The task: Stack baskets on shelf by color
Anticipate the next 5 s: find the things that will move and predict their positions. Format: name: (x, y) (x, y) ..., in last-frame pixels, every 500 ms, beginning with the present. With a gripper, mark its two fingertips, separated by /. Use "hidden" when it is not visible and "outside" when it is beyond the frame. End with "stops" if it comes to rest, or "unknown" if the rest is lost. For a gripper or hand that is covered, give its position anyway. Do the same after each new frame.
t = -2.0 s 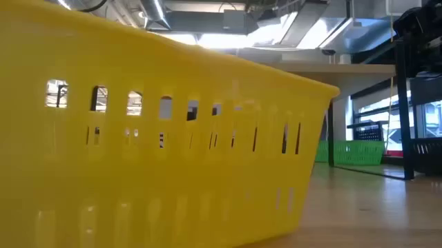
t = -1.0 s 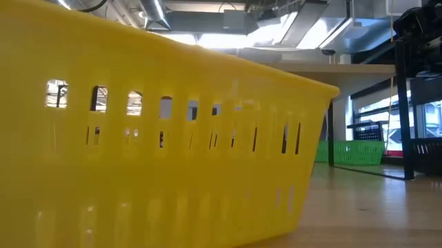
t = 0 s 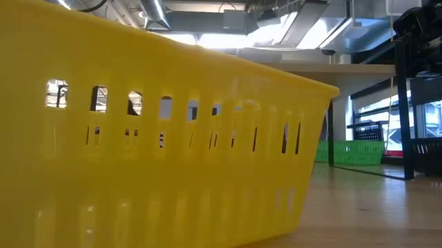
left gripper: outside outside (110, 54)/(121, 54) (90, 63)/(104, 63) (75, 70)/(92, 70) (69, 72)/(86, 72) (66, 76)/(83, 76) (63, 82)/(83, 82) (65, 85)/(87, 85) (68, 88)/(91, 88) (69, 95)/(93, 95)
right gripper: (352, 56)/(356, 59) (353, 49)/(357, 52) (355, 46)/(359, 49) (359, 40)/(364, 44) (371, 21)/(376, 27) (370, 22)/(376, 27) (369, 14)/(375, 19) outside outside outside outside

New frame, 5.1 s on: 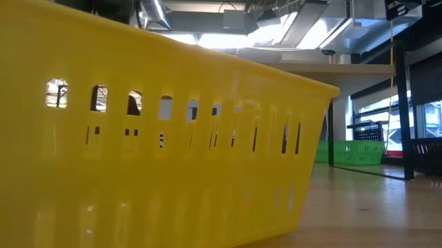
yellow plastic basket: hidden hidden hidden hidden hidden hidden (68, 88) (103, 39) (131, 19) (148, 18) (151, 32)
left gripper: (69, 96)/(93, 96) (62, 103)/(86, 103) (48, 114)/(73, 114) (45, 124)/(62, 124) (47, 128)/(54, 128) (49, 117)/(54, 117) (68, 78)/(73, 78) (102, 29)/(107, 29) (117, 10)/(122, 10) outside outside

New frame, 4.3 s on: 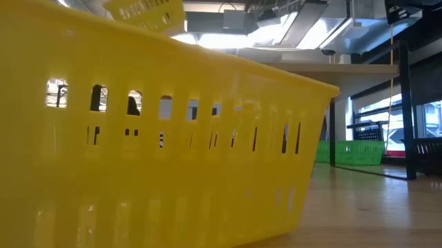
yellow plastic basket: (146, 12) (150, 27) (153, 41) (156, 49) (160, 48) stops
left gripper: outside outside outside (173, 42)/(181, 42) (173, 37)/(187, 37) (170, 14)/(185, 15) outside outside outside outside outside
right gripper: outside outside outside outside outside outside outside (373, 22)/(381, 22) (390, 40)/(398, 39) (412, 67)/(421, 65) (413, 91)/(424, 88)

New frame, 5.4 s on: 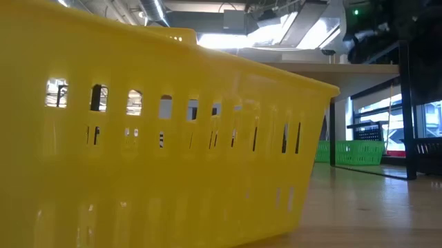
black plastic basket: (432, 156) (432, 156) (432, 156) (433, 155) (434, 154) (435, 156) (435, 156) (434, 156) (431, 156) (431, 150) (428, 123)
wooden shelf with black frame: (256, 103) (256, 103) (256, 103) (256, 103) (256, 103) (256, 103) (255, 103) (251, 103) (248, 103) stops
right gripper: (414, 110)/(428, 107) (413, 126)/(427, 123) (412, 142)/(426, 138) (414, 149)/(425, 145) (414, 151)/(420, 148) (412, 148)/(416, 147) (416, 152)/(421, 150) (418, 156)/(422, 154) (412, 154)/(417, 152) (412, 146)/(416, 145) (405, 116)/(410, 114)

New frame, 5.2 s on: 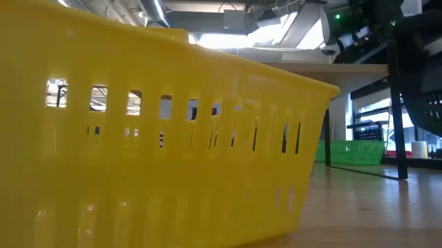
black plastic basket: (427, 112) (419, 86) (402, 80) (376, 82) (347, 59) (296, 37) (263, 22) (251, 30) (241, 34) (232, 41) (231, 43)
right gripper: (402, 103)/(407, 102) (384, 74)/(389, 73) (364, 60)/(369, 60) (355, 62)/(359, 62) (343, 43)/(347, 43) (294, 14)/(298, 16) (261, 7)/(266, 8) (248, 19)/(253, 20) (238, 25)/(243, 27) (228, 28)/(240, 29) (242, 29)/(256, 30)

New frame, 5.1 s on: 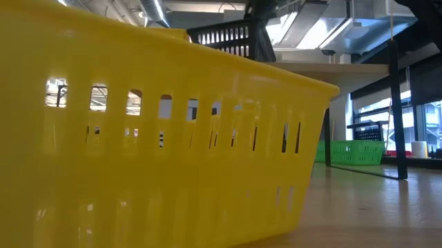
right gripper: (247, 30)/(260, 30) (264, 39)/(274, 40) (268, 53)/(275, 54) (263, 62)/(269, 63) (267, 55)/(272, 57) (299, 43)/(303, 44) (316, 76)/(321, 77) (333, 108)/(339, 110) (337, 126)/(345, 128) (331, 134)/(341, 136) (329, 140)/(340, 141)

